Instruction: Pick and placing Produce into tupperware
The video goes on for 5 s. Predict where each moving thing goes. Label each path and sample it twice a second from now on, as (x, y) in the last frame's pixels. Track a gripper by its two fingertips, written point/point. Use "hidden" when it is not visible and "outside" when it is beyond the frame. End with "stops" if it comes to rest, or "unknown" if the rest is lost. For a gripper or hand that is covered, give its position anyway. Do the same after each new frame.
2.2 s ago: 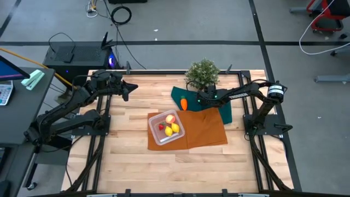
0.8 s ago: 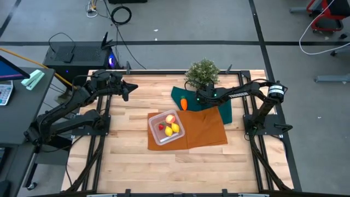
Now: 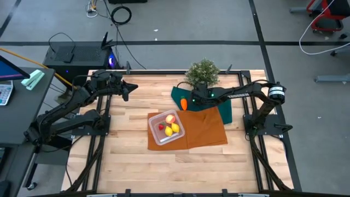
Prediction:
green toy vegetable: (194, 101) (183, 107) (178, 117) (172, 123) (166, 128) (162, 132) (162, 133) stops
robot's right gripper: (198, 100)/(203, 98) (187, 107)/(192, 104) (179, 122)/(181, 116) (171, 126)/(172, 120) (165, 133)/(166, 127) (161, 137)/(162, 131) (161, 136)/(162, 130) (162, 137)/(163, 130) (171, 119)/(174, 113) (178, 104)/(183, 101) (180, 100)/(185, 99)

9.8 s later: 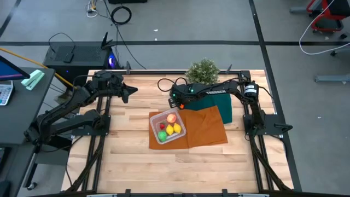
orange toy carrot: (181, 102) (180, 102) (180, 102) (178, 98) (173, 109) (168, 117) (161, 118) (160, 121) (163, 122) stops
robot's right gripper: (177, 103)/(182, 101) (178, 103)/(181, 102) (178, 102)/(181, 101) (177, 96)/(180, 96) (172, 112)/(175, 111) (167, 121)/(169, 119) (162, 122)/(164, 120) (162, 125)/(164, 122) (165, 123)/(166, 120) stops

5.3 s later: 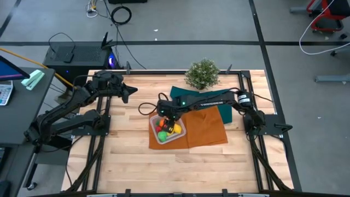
robot's right gripper: (166, 124)/(169, 118) (172, 115)/(173, 113) (191, 105)/(191, 105) (207, 99)/(207, 99) (225, 92)/(225, 92) (230, 97)/(230, 97) (231, 99)/(231, 99) (225, 104)/(225, 104) (221, 106)/(221, 106) (218, 111)/(218, 111) (217, 115)/(217, 115)

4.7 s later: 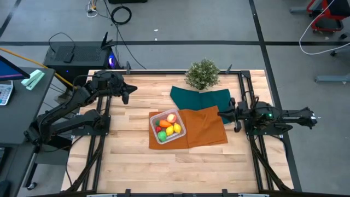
robot's left gripper: (137, 88)/(137, 88) (137, 87)/(137, 88) (132, 84)/(132, 85) (130, 89)/(130, 90) (127, 87)/(127, 88) (127, 89)/(127, 90) (121, 86)/(121, 87) (111, 85)/(111, 86) (118, 91)/(118, 92) (133, 105)/(133, 106) (137, 111)/(137, 111)

